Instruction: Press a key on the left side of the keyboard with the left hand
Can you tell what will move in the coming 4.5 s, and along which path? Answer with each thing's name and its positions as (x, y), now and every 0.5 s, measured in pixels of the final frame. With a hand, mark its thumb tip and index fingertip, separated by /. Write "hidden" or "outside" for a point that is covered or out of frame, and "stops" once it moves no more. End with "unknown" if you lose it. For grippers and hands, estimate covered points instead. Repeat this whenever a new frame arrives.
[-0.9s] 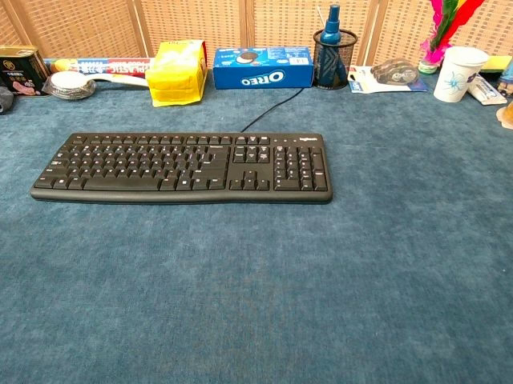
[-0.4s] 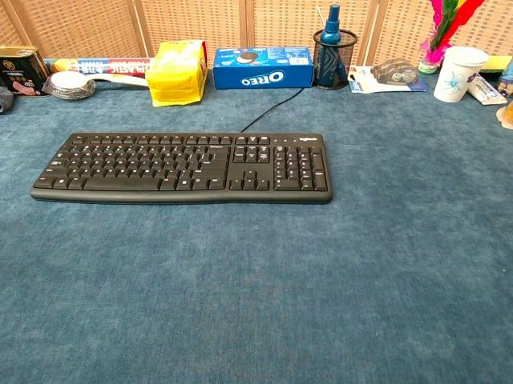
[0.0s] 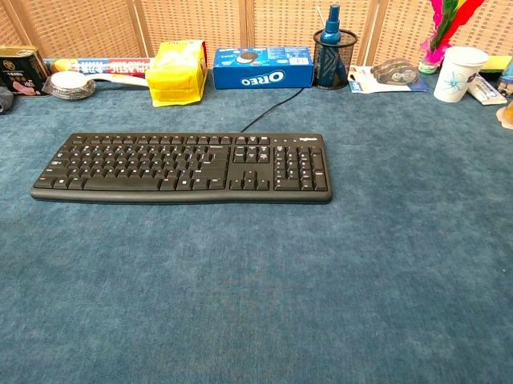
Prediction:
left robot hand: outside outside (25, 103)/(17, 121) (88, 116)/(72, 132) (118, 126)/(97, 141) (131, 134)/(108, 148) (125, 118)/(106, 134) (65, 75)/(50, 92) outside outside

